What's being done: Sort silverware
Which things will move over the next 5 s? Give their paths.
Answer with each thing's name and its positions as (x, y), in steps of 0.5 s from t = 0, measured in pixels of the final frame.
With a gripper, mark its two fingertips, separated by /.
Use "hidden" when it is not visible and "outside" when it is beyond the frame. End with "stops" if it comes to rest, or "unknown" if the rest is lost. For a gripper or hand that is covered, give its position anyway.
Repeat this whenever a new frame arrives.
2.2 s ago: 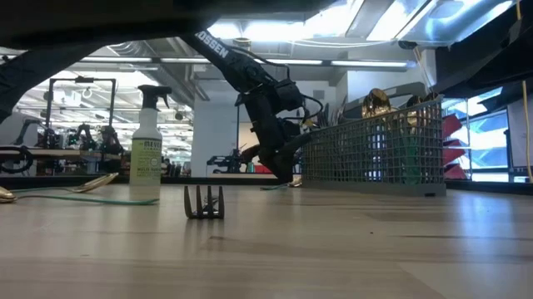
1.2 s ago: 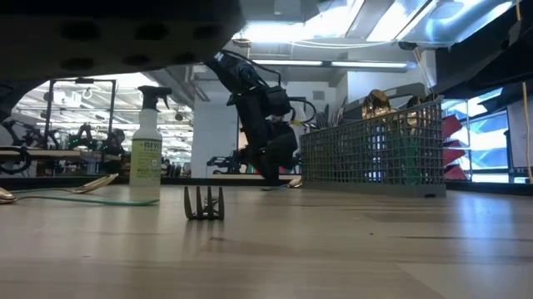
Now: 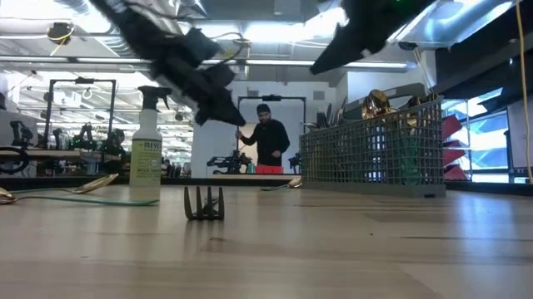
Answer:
gold spoon with green handle: (281, 185) (281, 185) (281, 185) (282, 185) (282, 184) (279, 186) (269, 187) (259, 190) (250, 192) (246, 191) (244, 190)
robot's left gripper: (246, 126)/(246, 126) (244, 117)/(244, 117) (212, 143)/(212, 143) (202, 152)/(202, 152) (202, 153)/(202, 153) (202, 153)/(202, 153) (202, 153)/(202, 153) (200, 157)/(200, 157) (197, 163)/(197, 163) (191, 173)/(191, 173) (190, 173)/(190, 173)
robot's right gripper: (310, 76)/(310, 76) (266, 163)/(266, 163) (265, 181)/(265, 181) (265, 186)/(265, 186) (265, 191)/(265, 191) (268, 190)/(268, 190) (252, 193)/(252, 193) (244, 201)/(244, 201) (242, 161)/(242, 161) (241, 167)/(241, 167) (256, 192)/(256, 192)

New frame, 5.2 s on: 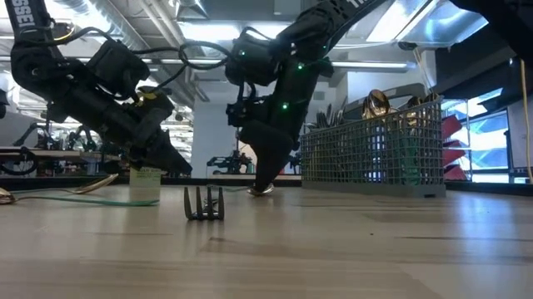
gold spoon with green handle: (243, 189) (236, 179) (221, 180) (208, 188) (200, 192) (209, 181) (218, 172) (220, 166) stops
robot's left gripper: (190, 173)/(190, 173) (190, 173)/(190, 173) (188, 176)/(188, 176) (182, 175)/(182, 175) (174, 125)/(174, 125) (165, 114)/(165, 114) (164, 117)/(164, 117) (121, 139)/(121, 139) (130, 148)/(125, 147) (149, 122)/(129, 130) (202, 121)/(187, 154)
robot's right gripper: (258, 194)/(258, 194) (262, 200)/(262, 200) (257, 198)/(257, 198) (250, 195)/(250, 195) (242, 188)/(242, 188) (246, 179)/(246, 179) (255, 192)/(255, 192) (258, 195)/(258, 195) stops

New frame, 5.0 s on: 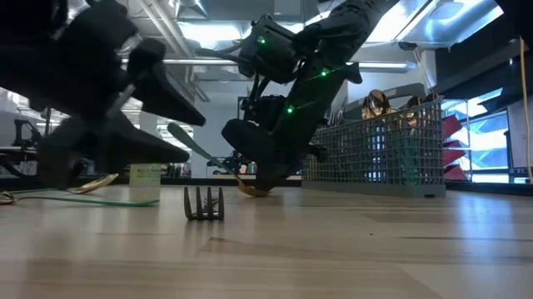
gold spoon with green handle: (218, 162) (219, 161) (220, 160) (217, 137) (223, 99) (267, 38) (301, 12) (321, 2) hidden hidden hidden
robot's left gripper: (202, 121)/(187, 154) (213, 137)/(203, 165) (210, 146)/(210, 147) (209, 143)/(209, 143) (214, 85)/(214, 85) (269, 6)/(269, 6) outside outside outside outside outside
robot's right gripper: (258, 196)/(258, 196) (258, 197)/(258, 197) (258, 197)/(258, 197) (257, 153)/(259, 153) (292, 27)/(299, 31) (314, 43)/(314, 44) outside outside outside outside outside

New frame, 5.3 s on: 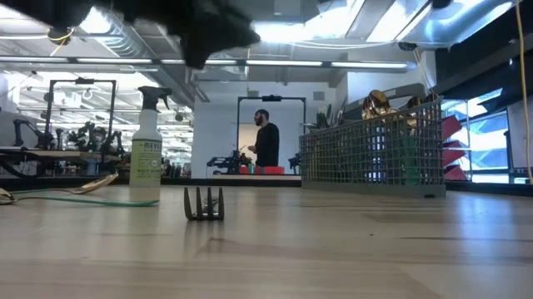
gold spoon with green handle: hidden (361, 29) (352, 95) (358, 115) (356, 126) (353, 134) (350, 141) stops
silver fork: (205, 204) (205, 204) (205, 204) (205, 204) (206, 205) (208, 205) (210, 205) (267, 177) (334, 59) (329, 16) (327, 70)
robot's left gripper: (256, 13)/(266, 29) (247, 121)/(250, 107) (245, 124)/(246, 111) (241, 131)/(244, 120) (253, 105)/(242, 108) (252, 91)/(221, 101) (241, 196)/(200, 213) (258, 194)/(258, 194) (337, 36)/(337, 36) outside (334, 103)/(334, 103)
robot's right gripper: outside (370, 14)/(370, 14) (347, 85)/(347, 85) (360, 101)/(361, 101) (347, 42)/(361, 50) outside/(385, 22) outside/(440, 34) (458, 0)/(441, 40) outside outside outside

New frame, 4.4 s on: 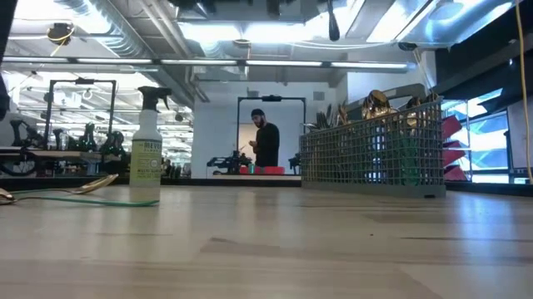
silver fork: (330, 5) (327, 59) (325, 114) (323, 146) stops
robot's left gripper: outside (334, 86)/(334, 86) (334, 103)/(336, 102) outside outside outside outside outside outside outside (188, 41)/(188, 41)
robot's right gripper: outside outside outside outside (503, 9)/(474, 55) (391, 66)/(391, 97) (373, 103)/(378, 125) (355, 113)/(364, 130) (355, 114)/(364, 131) (383, 106)/(383, 127) outside/(498, 167)

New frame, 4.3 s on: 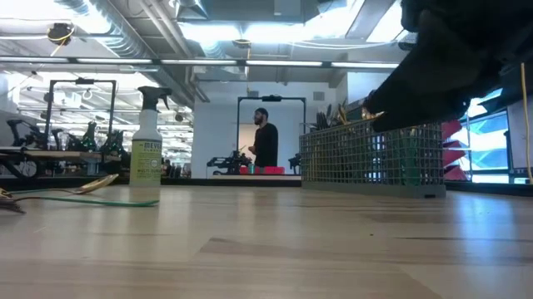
silver fork: (4, 205) hidden hidden hidden (336, 83) (335, 99) (334, 127) (334, 142) stops
robot's left gripper: outside (49, 107)/(49, 107) outside outside (347, 51)/(347, 51) (340, 90)/(340, 90) (336, 84)/(342, 74) outside (142, 6)/outside (97, 109)/(73, 86) (40, 147)/(7, 125)
robot's right gripper: (371, 111)/(376, 130) (443, 117)/(424, 141) outside outside outside/(523, 183) outside/(512, 223) outside/(507, 221) outside/(487, 210) (358, 132)/(350, 147) (157, 24)/(168, 55) (40, 130)/(73, 143)

